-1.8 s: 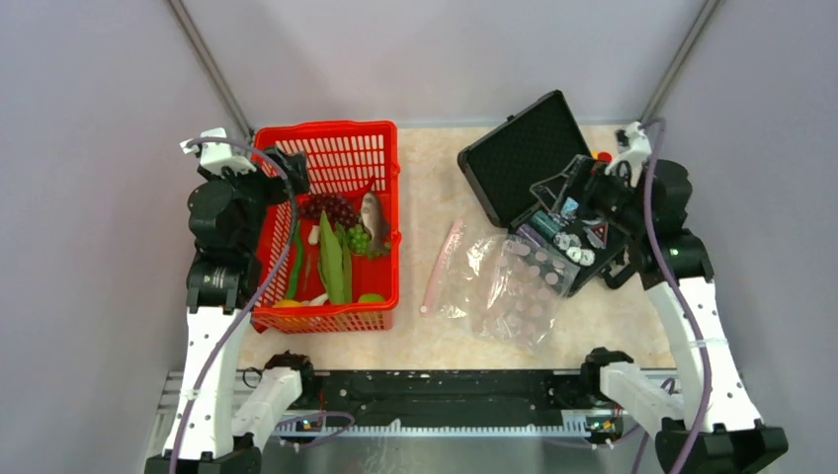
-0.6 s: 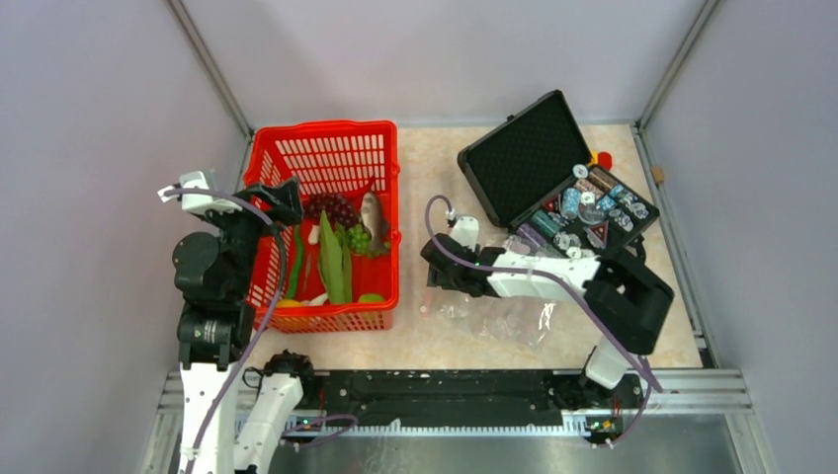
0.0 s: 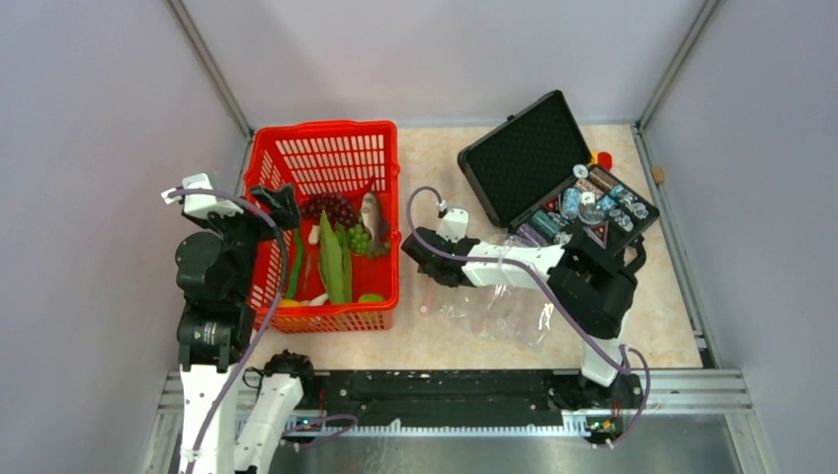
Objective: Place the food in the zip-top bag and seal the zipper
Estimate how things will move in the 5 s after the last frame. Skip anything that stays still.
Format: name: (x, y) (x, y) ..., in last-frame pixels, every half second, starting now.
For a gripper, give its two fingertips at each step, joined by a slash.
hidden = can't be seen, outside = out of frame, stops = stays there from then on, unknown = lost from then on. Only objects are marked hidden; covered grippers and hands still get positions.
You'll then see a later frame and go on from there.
clear zip-top bag: (496, 287) (498, 288) (500, 289) (517, 281) (516, 264) (515, 259) (515, 259) (514, 259) (503, 259) (493, 261) (491, 263)
robot's left gripper: (247, 193)/(290, 182) (245, 194)/(288, 183) (253, 192)/(295, 182) (313, 181)/(348, 192) (411, 220)/(432, 246) (445, 239)/(465, 260) (462, 239)/(476, 251) (472, 248)/(477, 251) (467, 245)/(467, 245) stops
robot's right gripper: (430, 262)/(446, 264) (436, 265)/(446, 267) (446, 266)/(446, 266) (466, 255)/(466, 255) (483, 239)/(483, 239) (484, 238)/(484, 238) (482, 239)/(482, 239) (482, 240)/(482, 240) (485, 239)/(497, 241) stops

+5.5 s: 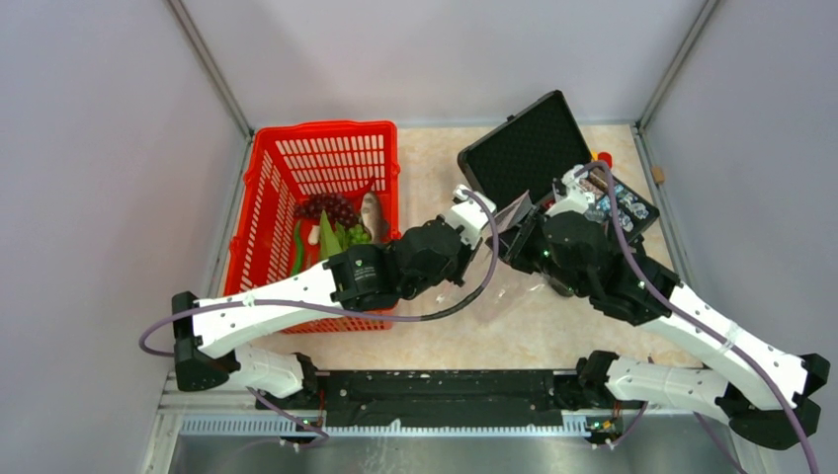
clear zip-top bag: (491, 264) (474, 260) (478, 258) (492, 263) (493, 261) stops
green leafy vegetable: (335, 262) (335, 262) (335, 262) (335, 262) (335, 262) (335, 262) (335, 262) (335, 262) (324, 235) (313, 209) (325, 195)
robot's left gripper: (474, 248)/(474, 248) (454, 236)/(454, 236) (443, 235)/(443, 235) (452, 239)/(470, 249) (398, 214)/(437, 230) (304, 215)/(345, 209) (317, 262)/(353, 252) (324, 255)/(355, 249) (336, 250)/(336, 250) (314, 204)/(314, 204) (336, 185)/(336, 185)
robot's right gripper: (490, 239)/(491, 239) (492, 252)/(492, 252) (500, 253)/(500, 253) (503, 250)/(503, 250) (487, 245)/(487, 245) (478, 240)/(478, 240) (477, 240)/(477, 240) (477, 240)/(477, 240) (482, 236)/(482, 236) (482, 238)/(482, 238) (471, 239)/(471, 239)

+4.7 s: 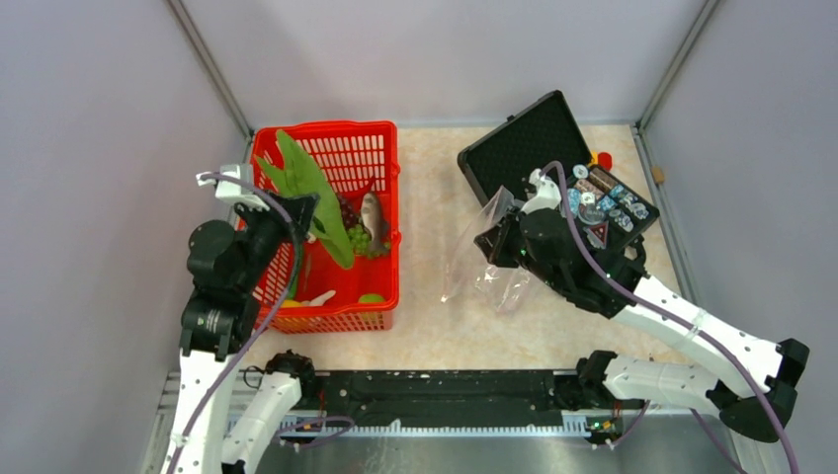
clear zip-top bag: (496, 257) (492, 255) (487, 254) (478, 253) (474, 250) (472, 250) (473, 260) (470, 249) (479, 245) (487, 250) (492, 259)
green leafy vegetable: (309, 195) (336, 195) (362, 195) (397, 196) (412, 193) (413, 190) (407, 184) (410, 182) (429, 187) (440, 199) (445, 215)
robot's left gripper: (316, 192)/(316, 192) (348, 188)/(348, 188) (366, 199)/(366, 199) (410, 211)/(410, 211) (415, 201)/(415, 201) (414, 195)/(414, 195) (408, 191)/(408, 191) (414, 193)/(414, 193) (428, 200)/(428, 200) (442, 208)/(442, 208) (434, 206)/(458, 227)
robot's right gripper: (478, 237)/(478, 237) (466, 239)/(466, 239) (463, 230)/(463, 230) (452, 225)/(452, 225) (460, 222)/(460, 222) (457, 228)/(457, 228) (454, 232)/(454, 232) (449, 227)/(449, 227) (459, 214)/(459, 214) (468, 212)/(468, 212) (474, 214)/(474, 214)

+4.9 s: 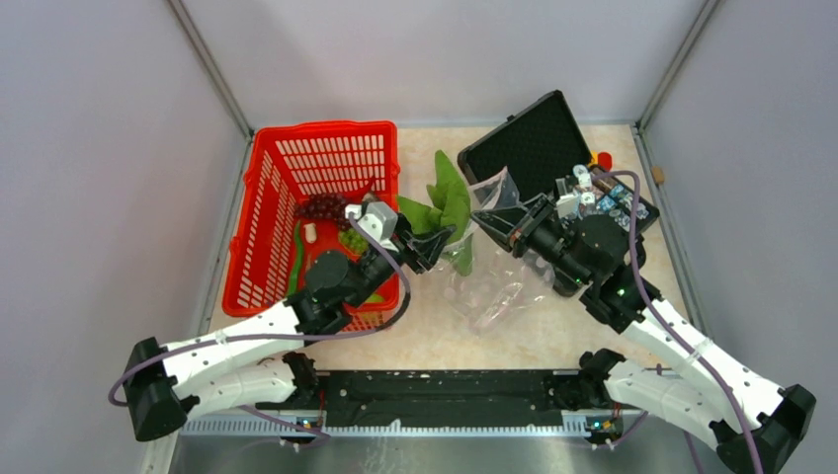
clear zip-top bag: (491, 257) (497, 274) (502, 291) (505, 297) (506, 285) (509, 295) (512, 312) (515, 323) (517, 323) (504, 284) (486, 255)
green leafy vegetable: (444, 213) (451, 230) (454, 249) (455, 263) (463, 263) (460, 274) (454, 289) (450, 299) (455, 293) (457, 284) (453, 268)
robot's left gripper: (439, 211)/(455, 226) (416, 191)/(450, 215) (397, 189)/(430, 208) (450, 242)/(455, 250) (476, 277)/(477, 281) (416, 202)/(438, 238) (433, 219)/(456, 250) (459, 238)/(465, 266) (464, 253)/(464, 254) (469, 252)/(469, 252) (479, 223)/(480, 225)
robot's right gripper: (474, 213)/(474, 213) (474, 219)/(474, 219) (470, 245)/(470, 245) (471, 251)/(471, 251) (468, 247)/(468, 247) (467, 265)/(467, 265) (474, 280)/(474, 280) (477, 286)/(477, 286) (481, 290)/(481, 290) (485, 289)/(485, 289) (483, 241)/(483, 241)

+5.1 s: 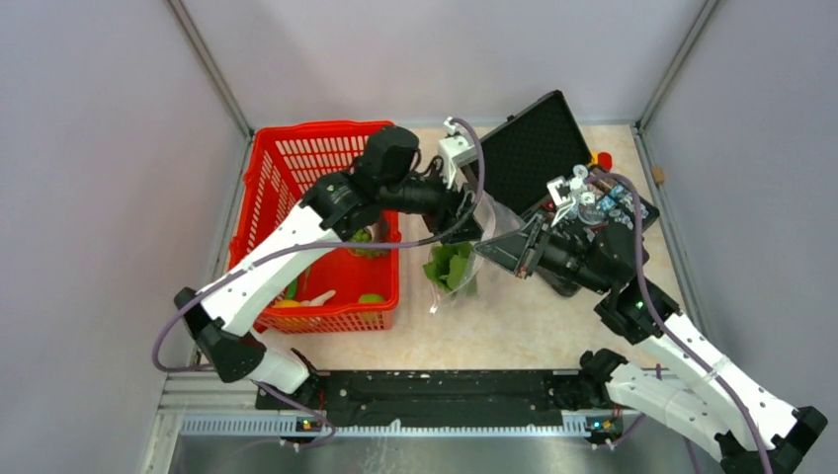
clear zip-top bag: (483, 251) (499, 268) (494, 264) (490, 263) (477, 247) (488, 265) (483, 290) (471, 251) (469, 245) (475, 253) (478, 262)
green leafy vegetable: (452, 266) (467, 270) (467, 267) (467, 268) (469, 266) (487, 278) (472, 298) (460, 253) (458, 245) (462, 258) (464, 270)
robot's left gripper: (475, 217)/(486, 236) (416, 209)/(444, 238) (435, 231)/(454, 246) (450, 231)/(450, 231) (459, 220)/(459, 220) (454, 228)/(454, 228) (442, 246)/(444, 247) (406, 208)/(439, 229) (332, 183)/(374, 189) (299, 192)/(334, 178) (310, 202)/(337, 179)
robot's right gripper: (475, 244)/(475, 244) (474, 239)/(474, 239) (481, 238)/(481, 238) (480, 242)/(480, 242) (493, 241)/(493, 241) (503, 232)/(503, 232) (477, 252)/(477, 252) (483, 231)/(483, 231) (478, 230)/(478, 230) stops

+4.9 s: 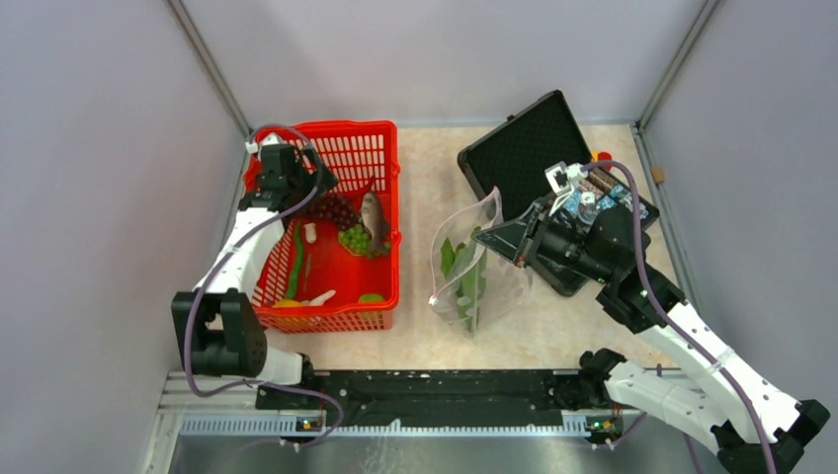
green leafy vegetable: (465, 271) (463, 265) (463, 263) (465, 263) (466, 263) (469, 267) (475, 278) (473, 285) (472, 288) (474, 287) (477, 283)
bunch of dark red grapes: (329, 210) (329, 210) (326, 207) (322, 202) (318, 198) (366, 188) (400, 203) (431, 222) (449, 227) (457, 227) (461, 228)
robot's left gripper: (307, 200)/(335, 178) (315, 213)/(338, 188) (323, 214)/(337, 199) (329, 188)/(341, 180) (318, 181)/(329, 174) (362, 164)/(375, 164) (396, 190)/(406, 202) (439, 223)/(443, 240) (453, 221)/(454, 238) (465, 225)/(466, 239) (470, 227)/(472, 241)

